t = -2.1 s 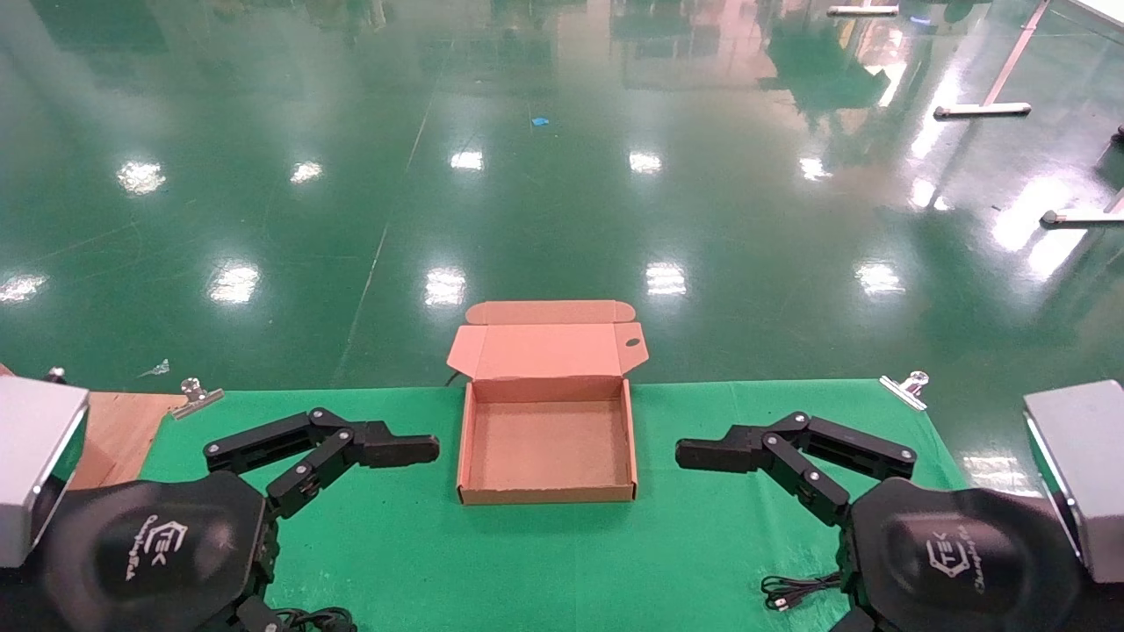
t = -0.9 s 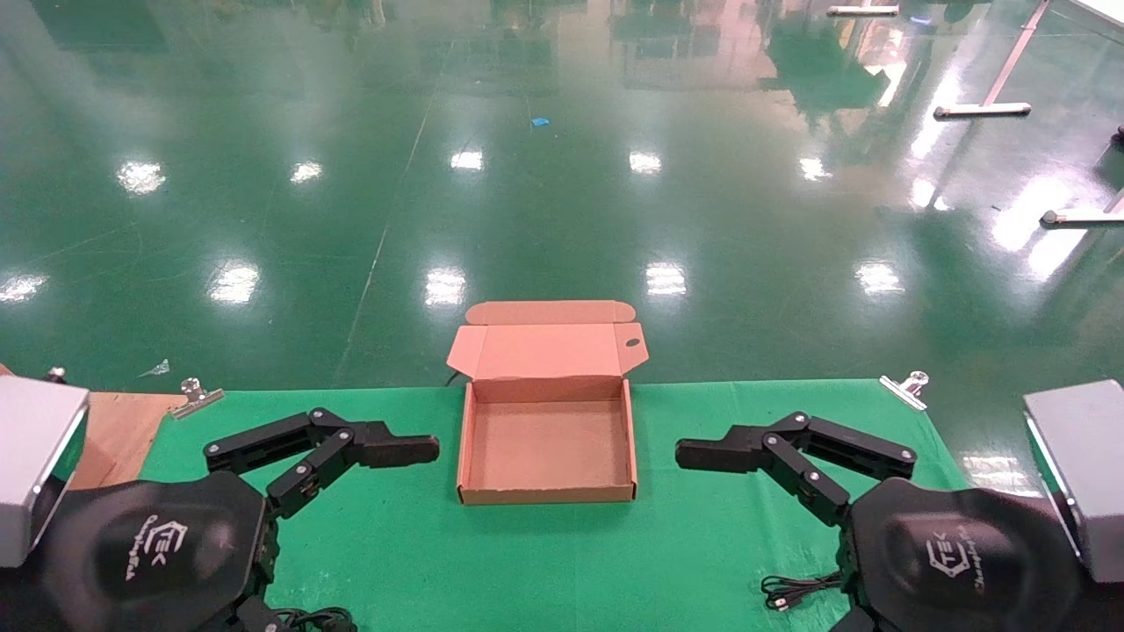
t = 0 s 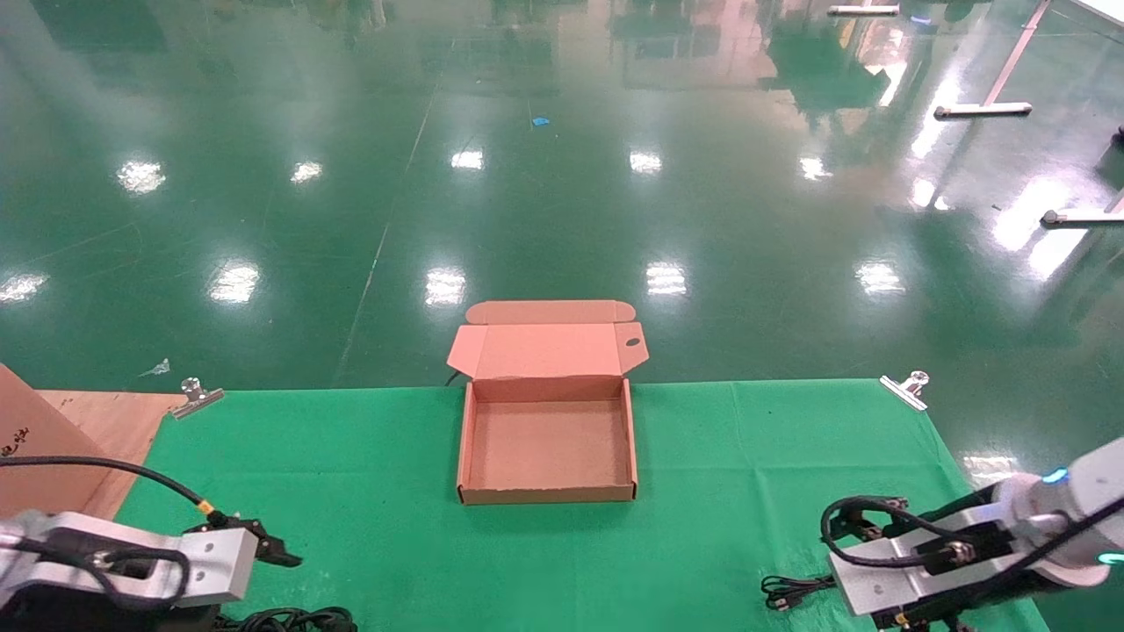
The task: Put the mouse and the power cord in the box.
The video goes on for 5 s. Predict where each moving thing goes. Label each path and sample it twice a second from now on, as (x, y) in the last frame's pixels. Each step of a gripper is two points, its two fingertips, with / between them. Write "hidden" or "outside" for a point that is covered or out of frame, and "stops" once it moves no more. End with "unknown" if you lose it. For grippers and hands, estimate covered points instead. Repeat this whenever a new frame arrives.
black wired mouse: (941, 581) (941, 581) (941, 581) (941, 581) (941, 581) (941, 581) (937, 584) (874, 542) (774, 468) (685, 388) (626, 369)
bundled black power cord: (286, 625) (286, 625) (286, 625) (286, 625) (286, 625) (286, 625) (288, 623) (306, 566) (332, 475) (445, 347) (494, 364)
robot's left gripper: outside/(317, 570) outside/(285, 586) outside/(285, 593) outside/(277, 586) outside/(273, 587) outside/(272, 598) outside/(275, 613) (271, 624)/(275, 606) (310, 509)/(314, 492) (412, 373)/(416, 357) (467, 366)/(472, 351)
robot's right gripper: outside/(824, 571) outside/(821, 565) outside/(804, 563) (835, 627)/(803, 556) (834, 604)/(806, 538) (833, 600)/(812, 550) (830, 619)/(819, 594) (817, 597)/(814, 589) (772, 482)/(770, 477) (672, 364)/(671, 358) (614, 343)/(612, 338)

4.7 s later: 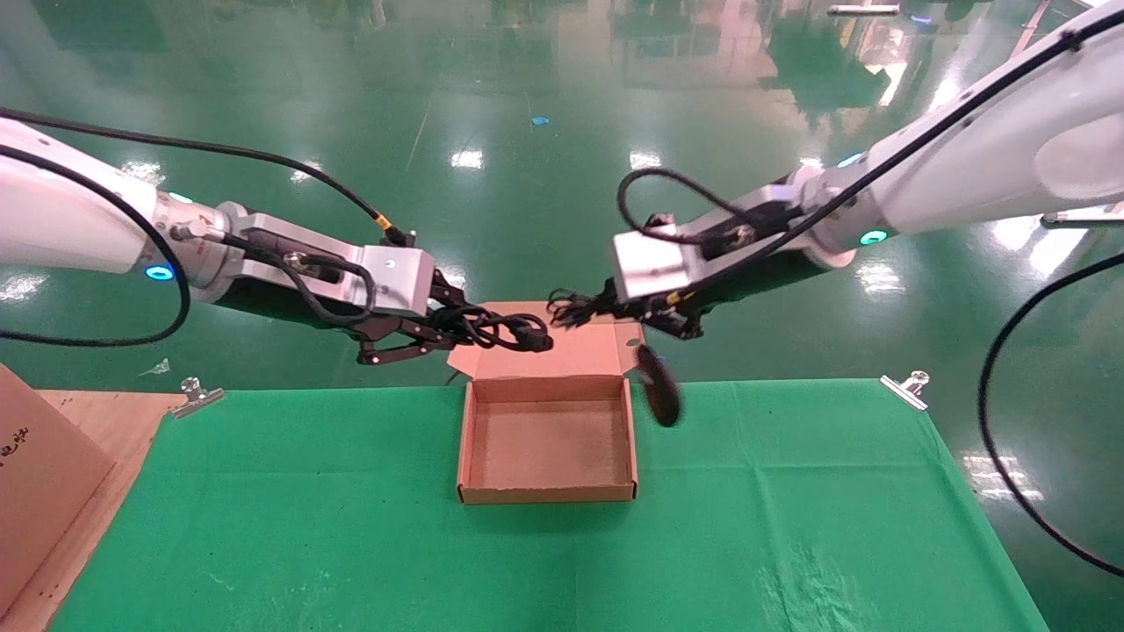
black wired mouse: (646, 370) (613, 369) (630, 376) (639, 410) (630, 422) (608, 420) (587, 419) (571, 421) (560, 426) stops
bundled black power cord: (479, 327) (504, 390) (564, 404) (554, 441) (549, 456) stops
robot's left gripper: (448, 354)/(452, 337) (472, 369)/(478, 355) (530, 408)/(533, 395) (541, 440)/(545, 422) (526, 425)/(530, 390) (448, 403)/(443, 347) (402, 404)/(390, 341) (408, 405)/(394, 343) (444, 414)/(422, 348) (470, 425)/(442, 350) (472, 464)/(446, 369)
robot's right gripper: (635, 345)/(633, 340) (616, 342)/(614, 336) (648, 362)/(646, 356) (652, 394)/(650, 388) (612, 379)/(610, 373) (572, 382)/(571, 377) (553, 396)/(552, 391) (553, 406)/(549, 391) (546, 456)/(547, 411) (555, 492)/(570, 416) (597, 529)/(616, 429)

